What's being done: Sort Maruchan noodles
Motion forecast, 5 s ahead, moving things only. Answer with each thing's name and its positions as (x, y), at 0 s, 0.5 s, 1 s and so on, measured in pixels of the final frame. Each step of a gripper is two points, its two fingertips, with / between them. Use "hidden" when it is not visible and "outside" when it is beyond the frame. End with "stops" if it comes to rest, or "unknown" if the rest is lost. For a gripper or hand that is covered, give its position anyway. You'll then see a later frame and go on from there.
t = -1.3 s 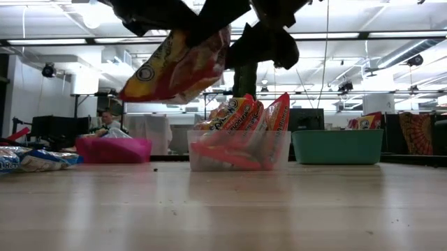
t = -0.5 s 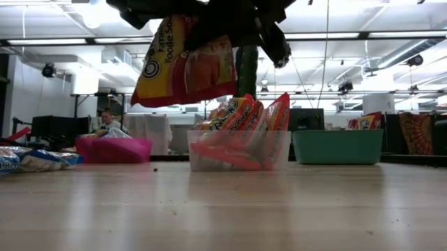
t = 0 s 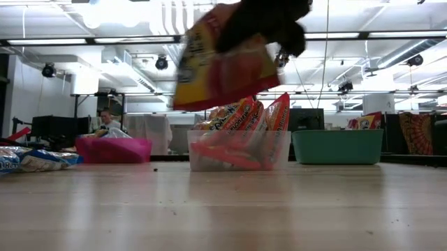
red and yellow ramen packet: (225, 61) (262, 86) (298, 110) (335, 135) (335, 141) (336, 130) (339, 131) stops
robot's left gripper: outside outside outside outside outside outside outside (142, 37)/(144, 31) (45, 117)/(49, 122) (29, 144)/(35, 153) (22, 150)/(28, 163)
robot's right gripper: (219, 50)/(220, 52) (340, 57)/(341, 57) (326, 65)/(328, 65) (330, 117)/(332, 117) (329, 127)/(333, 126) (325, 111)/(341, 111) (318, 92)/(334, 99) (346, 125)/(355, 127) (340, 118)/(340, 118) (339, 117)/(339, 117) (337, 116)/(337, 116)

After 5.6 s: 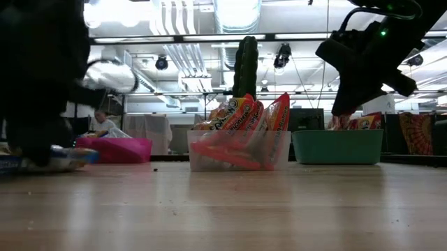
blue and white ramen packet: (56, 159) (94, 127) (112, 111) (131, 95) (136, 105) (140, 117) (139, 126) (139, 129) stops
robot's left gripper: (42, 161)/(42, 162) (84, 96)/(84, 96) (126, 55)/(126, 55) (127, 73)/(128, 73) (136, 93)/(136, 93) (142, 100)/(143, 100) (145, 108)/(146, 108) (140, 114)/(141, 114) (126, 122)/(129, 122) (115, 118)/(124, 121) (141, 105)/(151, 107)

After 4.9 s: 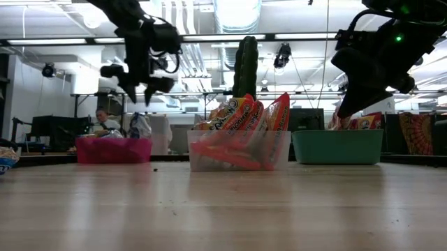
blue and white ramen packet: (1, 160) (1, 160) (1, 160) (1, 160) (1, 160) (1, 160) (1, 160) (1, 160) (1, 163) (4, 161) (40, 142)
robot's left gripper: (135, 103)/(145, 106) (138, 126)/(146, 129) (133, 136)/(140, 140) (136, 111)/(143, 113) (76, 73)/(84, 64) outside outside outside outside outside (69, 125)/(69, 127)

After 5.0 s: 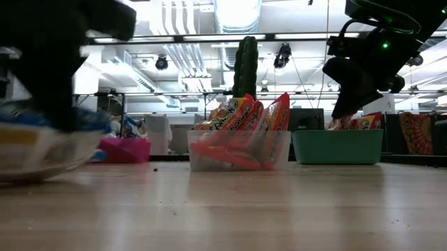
blue and white ramen packet: (40, 142) (103, 76) (118, 63) (138, 63) (108, 77) (100, 114) (92, 128) (98, 128) (102, 128) stops
robot's left gripper: (69, 125)/(69, 127) (124, 56)/(125, 56) (136, 53)/(136, 54) (153, 44)/(154, 45) (116, 68)/(118, 69) (107, 103)/(108, 104) (106, 122)/(107, 124) (116, 120)/(118, 122) (119, 116)/(125, 120) (117, 88)/(125, 97) (102, 107)/(108, 116)

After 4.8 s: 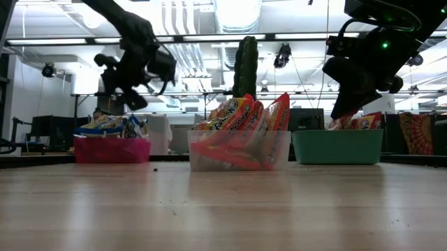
robot's left gripper: (108, 97)/(115, 106) (110, 121)/(118, 128) (100, 118)/(107, 126) (94, 119)/(101, 128) (118, 100)/(127, 105) (133, 28)/(128, 22) (131, 37)/(131, 36) (136, 45)/(136, 45) (132, 59)/(132, 59) (124, 66)/(124, 66) (116, 56)/(116, 56)
robot's right gripper: (333, 118)/(333, 118) (333, 118)/(333, 118) (333, 118)/(333, 118) (333, 118)/(333, 118) (333, 118)/(333, 118) (350, 65)/(350, 65) outside outside outside (366, 13)/(366, 13) (358, 26)/(358, 26)

